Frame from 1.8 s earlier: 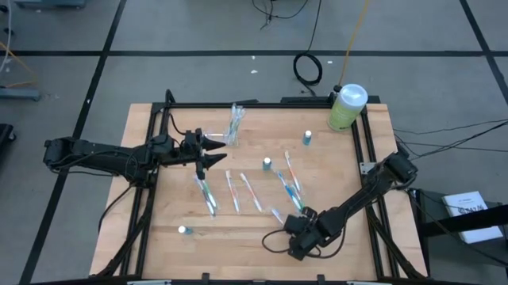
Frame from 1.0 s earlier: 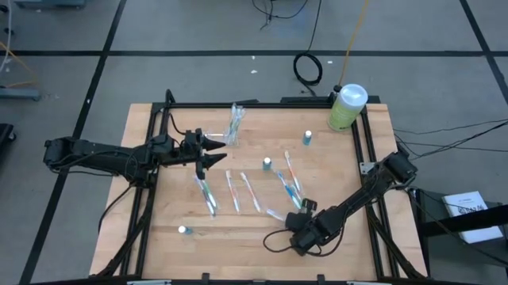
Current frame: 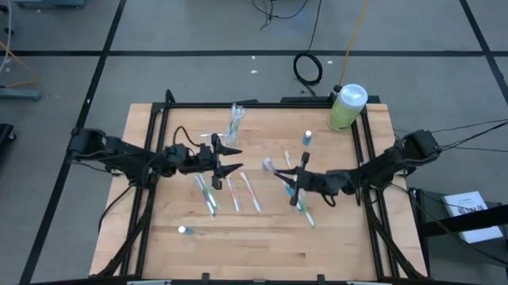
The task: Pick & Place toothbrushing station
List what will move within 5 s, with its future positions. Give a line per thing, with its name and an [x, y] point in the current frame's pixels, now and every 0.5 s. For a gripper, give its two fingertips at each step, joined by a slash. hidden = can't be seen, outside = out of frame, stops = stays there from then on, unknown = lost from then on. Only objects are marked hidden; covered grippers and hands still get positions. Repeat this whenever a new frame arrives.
lavender wrapped toothbrush: [278, 173] [272, 167] [272, 166] [272, 166] [257, 153] [246, 142] [241, 133] [235, 124] stops
robot's left gripper: [243, 152]/[244, 164] [262, 150]/[263, 162] [269, 148]/[271, 161] [268, 149]/[270, 159] [266, 148]/[266, 149] [239, 121]/[239, 122] [239, 114]/[240, 115] [241, 114]/[241, 114] [242, 117]/[242, 117] [242, 116]/[242, 117] [241, 118]/[247, 123]
robot's right gripper: [274, 173]/[274, 172] [272, 164]/[273, 164] [272, 164]/[272, 164] [272, 164]/[272, 164] [272, 166]/[273, 161] [276, 170]/[279, 158] [280, 166]/[283, 154] stops

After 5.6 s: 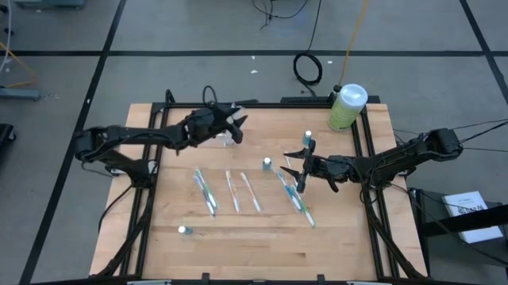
robot's left gripper: [239, 108]/[246, 115] [240, 124]/[247, 132] [237, 115]/[244, 121] [245, 118]/[250, 127] [213, 111]/[223, 116] [217, 108]/[226, 113] [226, 110]/[234, 116] [223, 112]/[231, 120] [221, 123]/[227, 133] [220, 128]/[224, 139] [221, 130]/[225, 141]
robot's right gripper: [280, 165]/[283, 154] [280, 166]/[283, 154] [280, 166]/[283, 154] [280, 166]/[283, 155] [280, 166]/[284, 155] [280, 166]/[283, 155] [280, 166]/[283, 155] [286, 167]/[289, 156] [291, 168]/[294, 157] [292, 177]/[296, 167] [291, 182]/[296, 174]

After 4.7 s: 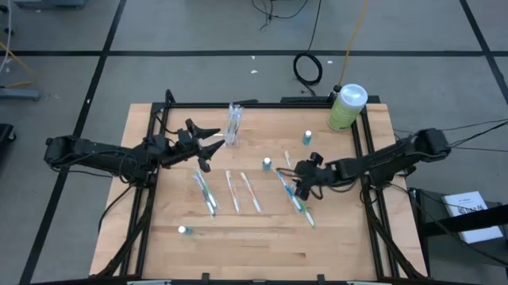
orange wrapped toothbrush: [293, 172] [293, 172] [290, 167] [286, 158] [282, 155] [281, 158] [281, 158] [278, 153] [247, 135] [209, 124] [196, 122]
robot's left gripper: [221, 130]/[225, 140] [222, 132]/[226, 143] [224, 136]/[228, 146] [228, 134]/[231, 145] [245, 134]/[249, 145] [267, 138]/[269, 150] [270, 139]/[272, 149] [271, 143]/[271, 143] [240, 121]/[240, 121] [195, 104]/[195, 104] [183, 107]/[183, 107]
robot's right gripper: [292, 179]/[296, 170] [292, 181]/[298, 174] [295, 177]/[296, 176] [294, 160]/[294, 159] [283, 158]/[283, 157] [282, 160]/[282, 160] [282, 160]/[282, 159] [281, 161]/[282, 159] [286, 164]/[290, 154] [294, 162]/[298, 152] [294, 162]/[298, 152]

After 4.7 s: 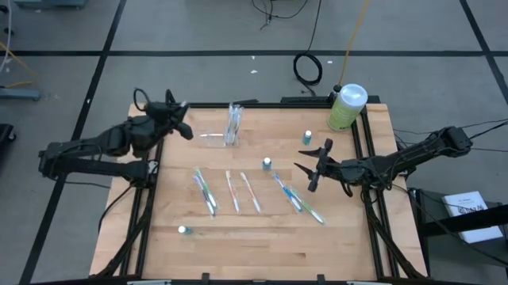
robot's left gripper: [187, 105]/[187, 105] [187, 108]/[187, 108] [193, 113]/[193, 113] [192, 114]/[194, 114] [191, 111]/[198, 112] [191, 100]/[199, 103] [208, 110]/[213, 119] [219, 115]/[223, 126] stops
robot's right gripper: [294, 162]/[298, 152] [294, 162]/[298, 152] [294, 162]/[298, 152] [294, 162]/[298, 152] [294, 163]/[298, 152] [295, 166]/[299, 156] [291, 190]/[292, 181] [292, 195]/[294, 186] [297, 196]/[298, 189] [313, 218]/[315, 211] [315, 218]/[317, 212]

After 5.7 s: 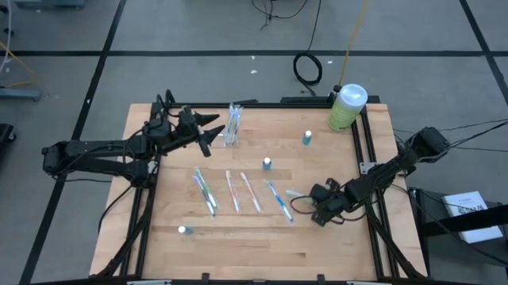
green wrapped toothbrush: [307, 199] [302, 178] [295, 175] [293, 175] [293, 175] [293, 175] [293, 175] [289, 171] [262, 150] [216, 121] [195, 123]
robot's left gripper: [220, 115]/[225, 125] [233, 126]/[236, 137] [255, 145]/[255, 158] [276, 159]/[274, 172] [281, 162]/[280, 175] [281, 160]/[281, 172] [283, 162]/[282, 167] [283, 164]/[283, 165] [258, 135]/[258, 136] [206, 106]/[206, 106] [184, 106]/[184, 106]
robot's right gripper: [318, 198]/[318, 197] [305, 176]/[305, 175] [291, 178]/[291, 177] [290, 174]/[290, 173] [290, 174]/[290, 173] [290, 174]/[290, 173] [290, 174]/[290, 173] [290, 176]/[290, 171] [296, 177]/[297, 163] stops

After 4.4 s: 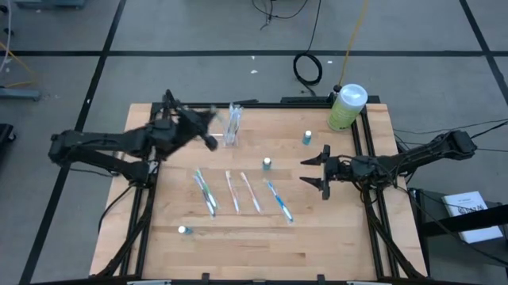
green wrapped toothbrush: [221, 121] [195, 122] [195, 126] [198, 129] [199, 129] [198, 129] [198, 126] stops
robot's left gripper: [216, 109]/[216, 109] [187, 106]/[187, 107] [191, 109]/[191, 109] [198, 110]/[198, 110] [190, 108]/[192, 108] [187, 107]/[195, 108] [188, 102]/[198, 105] [212, 117]/[212, 129] [216, 142]/[215, 157] [228, 148]/[227, 163] [229, 145]/[228, 160]
robot's right gripper: [299, 177]/[300, 163] [299, 177]/[300, 163] [299, 177]/[300, 163] [299, 177]/[300, 163] [299, 177]/[300, 163] [299, 177]/[300, 163] [299, 177]/[300, 163] [299, 177]/[300, 165] [285, 204]/[285, 190] [281, 210]/[285, 197] [284, 209]/[289, 198]

